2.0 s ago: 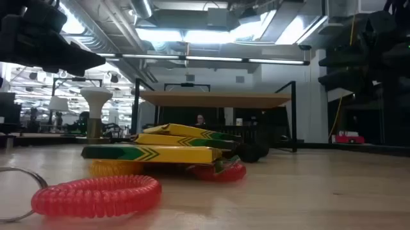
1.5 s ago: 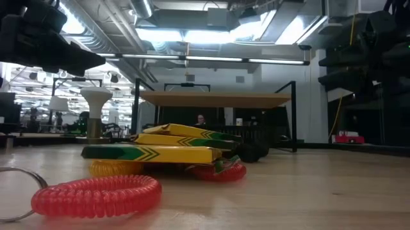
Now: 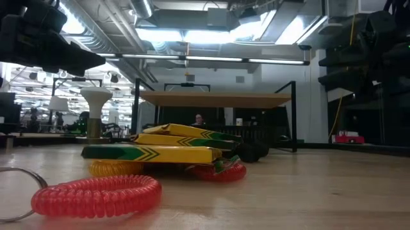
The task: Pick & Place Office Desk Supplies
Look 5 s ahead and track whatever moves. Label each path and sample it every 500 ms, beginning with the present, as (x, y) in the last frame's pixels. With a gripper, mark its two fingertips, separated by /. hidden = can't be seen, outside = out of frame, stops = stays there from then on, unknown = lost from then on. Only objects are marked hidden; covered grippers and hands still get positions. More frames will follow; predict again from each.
robot's left gripper: (104, 71)/(100, 69) (104, 71)/(100, 69) (104, 70)/(100, 68) (109, 20)/(106, 13) outside outside outside (161, 22)/(153, 22) (169, 61)/(156, 63) (137, 101)/(113, 110) (115, 119)/(91, 132)
robot's right gripper: (320, 62)/(319, 78) (318, 64)/(321, 81) (318, 63)/(322, 83) (318, 57)/(320, 78) (327, 12)/(320, 36) outside outside outside outside outside outside

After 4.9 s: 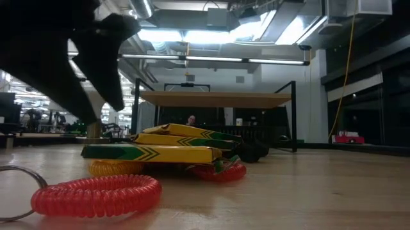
yellow and green crayon box with torn flap: (152, 154) (152, 154) (152, 154) (152, 154) (152, 154) (153, 154) (155, 154) (156, 155) (165, 155) stops
yellow and green crayon box: (186, 142) (186, 142) (186, 142) (186, 142) (188, 142) (193, 142) (201, 143) (205, 143) (225, 143) (228, 145) (224, 145)
yellow and green crayon box: (193, 133) (193, 133) (193, 133) (193, 133) (197, 133) (205, 134) (211, 134) (213, 134) (226, 131) (228, 132) (222, 135)
red coil keychain: (218, 171) (218, 171) (218, 171) (218, 171) (218, 171) (220, 172) (221, 172) (222, 172) (229, 174) stops
robot's left gripper: (119, 111)/(96, 123) (125, 132)/(104, 149) (147, 129)/(131, 144) (133, 128)/(115, 144) (131, 143)/(113, 159) (140, 150)/(131, 161) (135, 152)/(134, 152) (136, 145)/(130, 151) (158, 128)/(148, 141) (151, 129)/(139, 143) (164, 125)/(151, 140)

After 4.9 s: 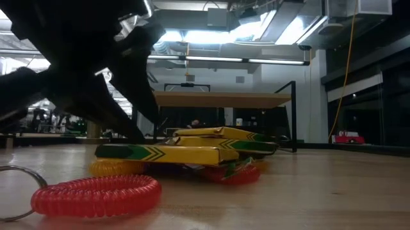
yellow and green crayon box: (224, 145) (224, 145) (224, 145) (224, 145) (224, 145) (224, 145) (224, 145) (223, 145) (222, 145) (221, 144) (219, 138)
yellow and green crayon box: (222, 135) (222, 135) (222, 135) (222, 135) (222, 135) (221, 135) (218, 135) (215, 135) (213, 135) (213, 137) (208, 129)
yellow coil keychain: (119, 168) (119, 168) (119, 168) (119, 168) (119, 168) (119, 168) (119, 168) (119, 168) (119, 168) (119, 168) (109, 168)
robot's left gripper: (161, 125)/(147, 140) (178, 107)/(172, 119) (175, 58)/(186, 49) (169, 61)/(182, 50) (151, 90)/(164, 80) (114, 88)/(124, 77) (93, 96)/(103, 86) (93, 94)/(103, 82) stops
robot's right gripper: outside outside outside (309, 75)/(324, 104) (305, 97)/(323, 126) (260, 108)/(281, 138) (243, 111)/(265, 142) (243, 124)/(265, 150) (238, 120)/(260, 146) (221, 132)/(242, 158) (222, 123)/(226, 128)

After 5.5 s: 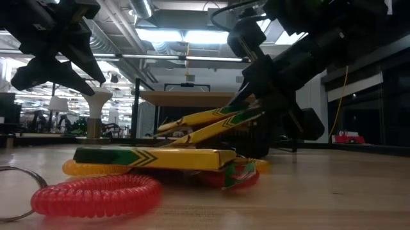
yellow and green crayon box: (217, 130) (224, 134) (229, 136) (230, 136) (228, 142) (227, 143) (227, 143) (227, 143) (227, 143) (229, 146) (222, 144)
yellow and green crayon box: (203, 118) (204, 127) (204, 136) (204, 138) (200, 138) (196, 138) (193, 140) (193, 140) (193, 140) (190, 139) (183, 140)
red coil keychain: (229, 177) (234, 180) (238, 182) stops
yellow coil keychain: (97, 167) (95, 169) (94, 171) (94, 171) (92, 171) (91, 171) (90, 171) (90, 171) (90, 171) (90, 171) (87, 172)
robot's left gripper: (95, 93)/(105, 81) (95, 93)/(105, 81) (95, 93)/(105, 81) (95, 93)/(105, 81) (95, 93)/(105, 81) (96, 92)/(106, 81) (96, 92)/(107, 80) (96, 92)/(107, 81) (97, 97)/(108, 85) (95, 105)/(106, 94) (103, 106)/(114, 94)
robot's right gripper: (223, 111)/(226, 116) (231, 117)/(240, 129) (231, 121)/(236, 127) (231, 122)/(233, 125) (228, 119)/(236, 129) (229, 124)/(229, 125) (224, 117)/(237, 134) (211, 113)/(226, 134) (220, 122)/(233, 140) (249, 137)/(268, 159) (240, 132)/(248, 141)

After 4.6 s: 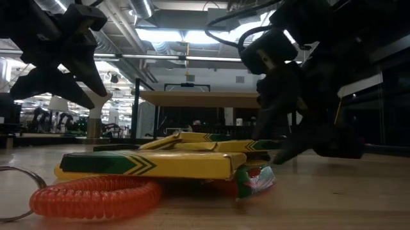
yellow and green crayon box with torn flap: (154, 165) (151, 164) (149, 162) stops
yellow and green crayon box: (229, 147) (220, 143) (244, 85) (269, 27) (330, 6) hidden hidden hidden hidden hidden hidden
yellow and green crayon box: (189, 139) (181, 141) (179, 142) stops
yellow coil keychain: (90, 171) (86, 172) (80, 171) (75, 171) stops
robot's left gripper: (95, 107)/(106, 96) (103, 106)/(114, 94) (108, 104)/(118, 92) (105, 105)/(115, 94) (107, 104)/(117, 93) (106, 105)/(116, 93) (106, 105)/(117, 92) (105, 106)/(116, 94) (100, 109)/(111, 98) (98, 111)/(109, 100) (96, 112)/(108, 102)
robot's right gripper: (252, 138)/(271, 160) (237, 129)/(242, 135) (253, 86)/(256, 91) (304, 14)/(307, 18) outside outside outside outside outside outside outside

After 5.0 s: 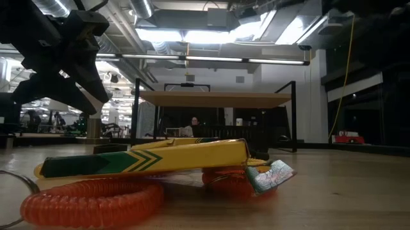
robot's left gripper: (96, 112)/(108, 102) (96, 113)/(107, 103) (96, 113)/(107, 103) (96, 113)/(108, 102) (154, 43)/(159, 24) (224, 28)/(228, 15) (333, 37)/(344, 19) (373, 79)/(391, 63) (391, 80)/(409, 60) (383, 104)/(401, 88) (406, 111)/outside

